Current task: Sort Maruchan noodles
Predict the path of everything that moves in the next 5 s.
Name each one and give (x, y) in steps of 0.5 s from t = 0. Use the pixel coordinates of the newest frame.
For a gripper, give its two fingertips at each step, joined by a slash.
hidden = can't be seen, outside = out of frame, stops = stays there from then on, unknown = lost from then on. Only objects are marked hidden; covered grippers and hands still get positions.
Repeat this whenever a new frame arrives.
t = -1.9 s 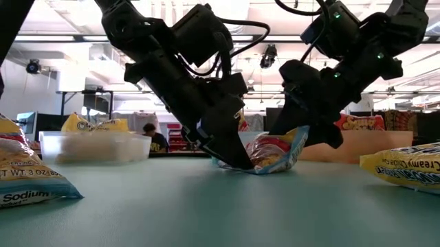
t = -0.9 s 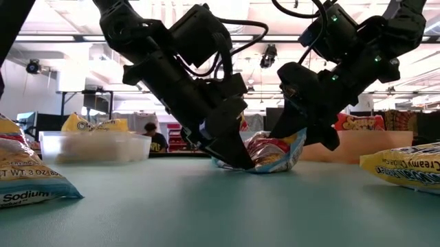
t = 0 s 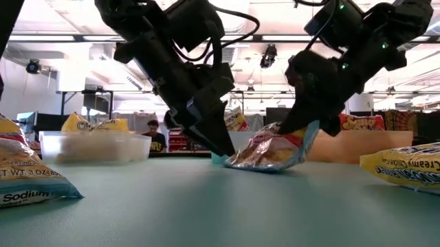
blue-edged ramen packet: (273, 149) (272, 154) (273, 153) (273, 153) (273, 152) (272, 152) (272, 153) (271, 153) (272, 151) (278, 130) (277, 109)
robot's left gripper: (223, 154)/(231, 153) (226, 152)/(234, 151) (247, 154)/(257, 151) (241, 182)/(250, 183) (241, 183)/(249, 183) (241, 183)/(249, 184) (241, 183)/(248, 183) (243, 170)/(250, 169) (232, 161)/(239, 160) (231, 139)/(238, 136) (230, 136)/(238, 134)
robot's right gripper: (282, 134)/(283, 135) (285, 120)/(286, 122) (286, 122)/(290, 127) (283, 123)/(290, 131) (280, 118)/(288, 133) (275, 134)/(285, 148) (268, 148)/(278, 162) (270, 148)/(276, 158) (272, 148)/(276, 156) (282, 118)/(284, 126) (278, 93)/(279, 97)

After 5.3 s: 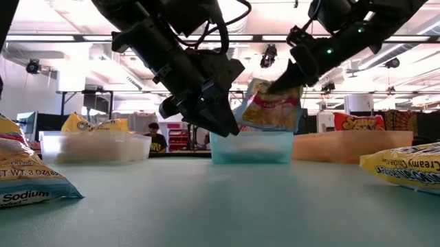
blue-edged ramen packet: (271, 106) (271, 130) (266, 139) (265, 140) (265, 140) (265, 140) hidden hidden hidden hidden hidden
yellow creamy chicken ramen packet: (411, 168) (411, 168) (411, 168) (411, 168) (411, 168) (411, 168) (411, 168) (400, 157) (385, 161) (380, 158) (382, 158)
robot's left gripper: (228, 134)/(236, 132) (226, 134)/(234, 132) (222, 137)/(230, 136) (223, 128)/(231, 126) (228, 126)/(234, 123) (263, 123)/(268, 117) (298, 152)/(306, 144) (331, 145)/(341, 135) (319, 163)/(329, 154) (311, 176)/(322, 167) (307, 168)/(318, 162)
robot's right gripper: (271, 89)/(273, 90) (261, 91)/(262, 89) (255, 88)/(257, 87) (281, 83)/(281, 89) (335, 57)/(332, 79) outside/(432, 51) outside outside (389, 120)/(381, 129) (430, 132)/(422, 138) outside

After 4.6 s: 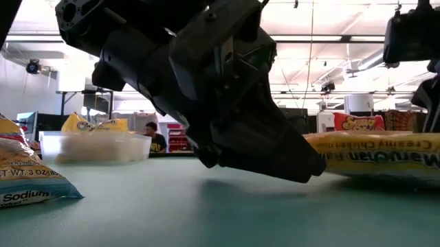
yellow creamy chicken ramen packet: (380, 157) (382, 158) (383, 161) (382, 152) (384, 140) (383, 140) (377, 139) (367, 141) (356, 146) (333, 135) (293, 104)
robot's left gripper: (311, 174)/(321, 166) (308, 166)/(319, 161) (308, 170)/(319, 164) (313, 169)/(324, 161) (309, 163)/(324, 154) (326, 157)/(354, 97) (329, 146)/(358, 89) (317, 153)/(342, 109) (315, 153)/(336, 119) (319, 147)/(334, 124) (292, 109)/(301, 94)
robot's right gripper: (439, 143)/(430, 148) outside/(438, 152) (425, 129)/(411, 136) (425, 164)/(412, 164) (417, 181)/(404, 178) (413, 180)/(401, 178) (412, 179)/(400, 177) (397, 172)/(385, 168) (377, 155)/(363, 150) (439, 133)/(411, 135) outside/(421, 132)

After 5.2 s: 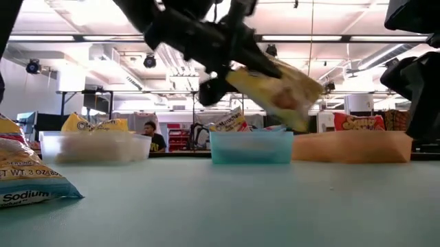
yellow creamy chicken ramen packet: (276, 92) (190, 91) (151, 102) (113, 112) (84, 123) (89, 135) (91, 136) (93, 137) (93, 137) (93, 137) hidden
blue-edged ramen packet: (24, 168) (24, 168) (24, 168) (24, 168) (24, 168) (24, 168) (24, 168) (24, 168) (24, 168) (24, 168) (42, 169)
robot's left gripper: (272, 89)/(278, 76) (188, 88)/(191, 85) (127, 92)/(127, 94) (93, 110)/(88, 112) (88, 115)/(84, 117) (95, 102)/(92, 108) (96, 109)/(99, 113) (147, 101)/(151, 98) (26, 84)/(13, 66) outside outside
robot's right gripper: outside/(418, 131) (374, 115)/(365, 116) (348, 116)/(344, 117) (346, 115)/(342, 116) (346, 115)/(342, 116) (346, 116)/(342, 117) (345, 124)/(342, 123) (333, 114)/(335, 117) (320, 98)/(323, 103) (316, 92)/(319, 98) (316, 92)/(319, 98)

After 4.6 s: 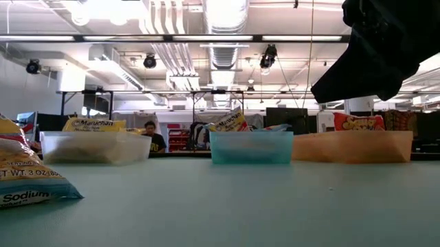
blue-edged ramen packet: (24, 168) (46, 169) (68, 170) (72, 170) (74, 170) (94, 168) (168, 159) (215, 158) (253, 156) stops
robot's left gripper: outside outside (46, 129)/(27, 126) outside outside outside (108, 163)/(89, 163) (169, 157)/(157, 159) (213, 147)/(205, 149) (202, 148)/(198, 147) (226, 129)/(232, 127)
robot's right gripper: (316, 92)/(319, 98) (316, 92)/(319, 98) (317, 94)/(319, 99) (317, 95)/(319, 100) (318, 97)/(320, 101) (318, 97)/(320, 102) (314, 113)/(317, 115) (306, 108)/(310, 112) (304, 107)/(309, 111) (307, 129)/(310, 133) (317, 114)/(315, 118)

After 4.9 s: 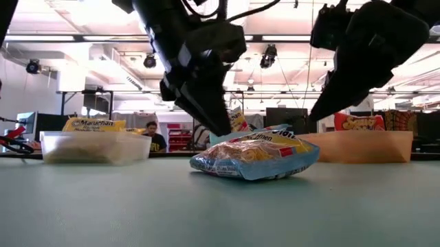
blue-edged ramen packet: (256, 156) (255, 154) (254, 151) (261, 150) (272, 150) (279, 150) (282, 150) stops
robot's left gripper: (221, 132)/(226, 130) (216, 131)/(224, 130) (211, 157)/(217, 158) (215, 173)/(221, 177) (230, 171)/(237, 175) (235, 173)/(243, 178) (239, 171)/(246, 176) (240, 171)/(247, 175) (233, 151)/(240, 155) (228, 143)/(237, 147) (244, 155)/(254, 158)
robot's right gripper: (316, 113)/(314, 117) (319, 116)/(318, 122) (305, 101)/(306, 108) (297, 102)/(304, 118) (295, 100)/(306, 120) (289, 115)/(302, 135) (278, 129)/(291, 149) (275, 134)/(285, 149) (279, 133)/(283, 141) (288, 125)/(289, 127) (292, 132)/(297, 140)

